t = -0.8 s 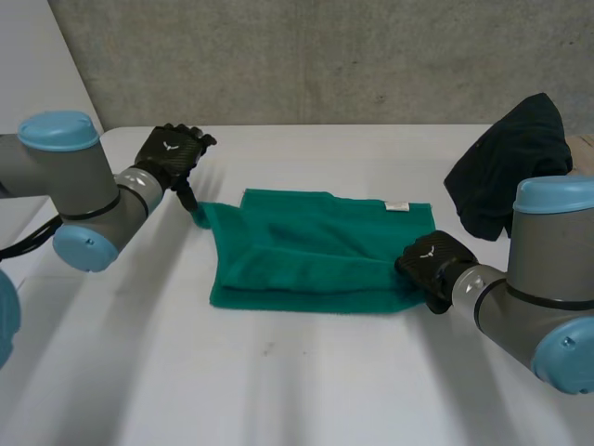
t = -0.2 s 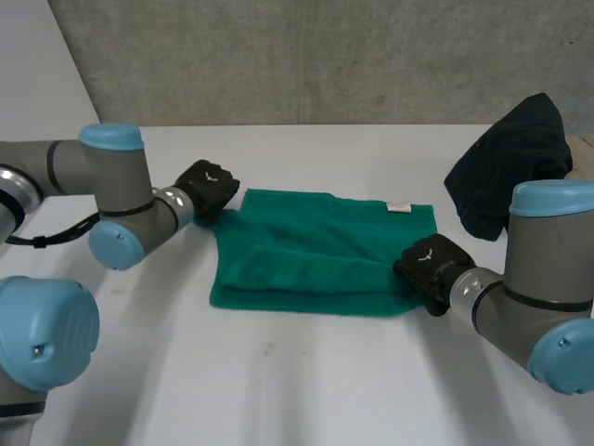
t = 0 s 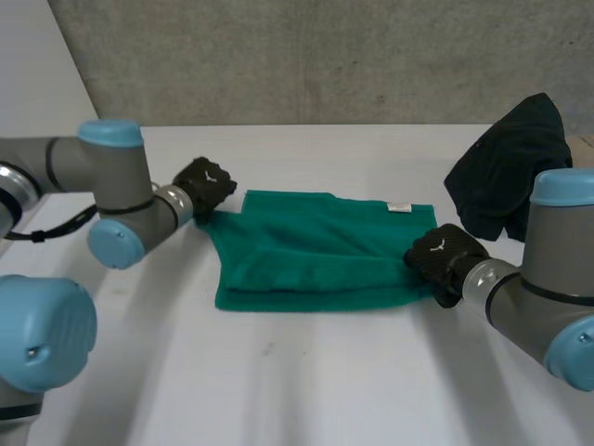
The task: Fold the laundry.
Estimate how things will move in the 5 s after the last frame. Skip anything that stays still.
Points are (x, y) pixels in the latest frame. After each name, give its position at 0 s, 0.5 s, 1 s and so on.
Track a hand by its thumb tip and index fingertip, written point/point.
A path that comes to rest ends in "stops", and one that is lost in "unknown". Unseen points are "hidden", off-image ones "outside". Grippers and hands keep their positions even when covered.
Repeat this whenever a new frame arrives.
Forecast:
green towel: (322, 251) (318, 255) (318, 255) (298, 250) (284, 246) (297, 247) (310, 248) (313, 250) (313, 256) (320, 282) (285, 203)
left robot hand: (206, 221)/(232, 190) (182, 239)/(215, 188) (217, 263)/(243, 221) (198, 144)/(213, 114) (181, 67)/(188, 46) (176, 159)/(188, 134) (171, 252)/(188, 223) (158, 269)/(181, 212) (123, 287)/(143, 245) (90, 292)/(115, 266) (92, 202)/(107, 184)
right robot hand: (425, 283)/(407, 261) (407, 288)/(383, 264) (416, 291)/(393, 268) (403, 283)/(371, 220) (393, 278)/(355, 187) (395, 285)/(365, 214) (397, 292)/(374, 242) (432, 270)/(404, 209) (476, 275)/(446, 236) (491, 319)/(457, 304) (463, 231)/(442, 213)

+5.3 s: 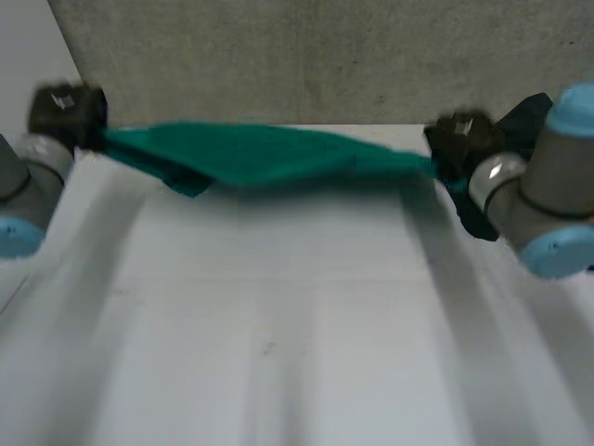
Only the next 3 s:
green towel: (265, 156) (297, 223) (297, 223) (296, 255) (293, 250) (292, 267) (291, 283)
left robot hand: (94, 149)/(102, 136) (117, 217)/(122, 199) (108, 243)/(116, 224) (82, 243)/(103, 218) (86, 212)/(106, 188) (77, 264)/(101, 236) (68, 315)/(97, 284)
right robot hand: (445, 178)/(432, 158) (455, 259)/(438, 216) (466, 268)/(440, 236) (492, 254)/(463, 227) (484, 219)/(457, 189) (495, 262)/(460, 230) (506, 305)/(463, 272)

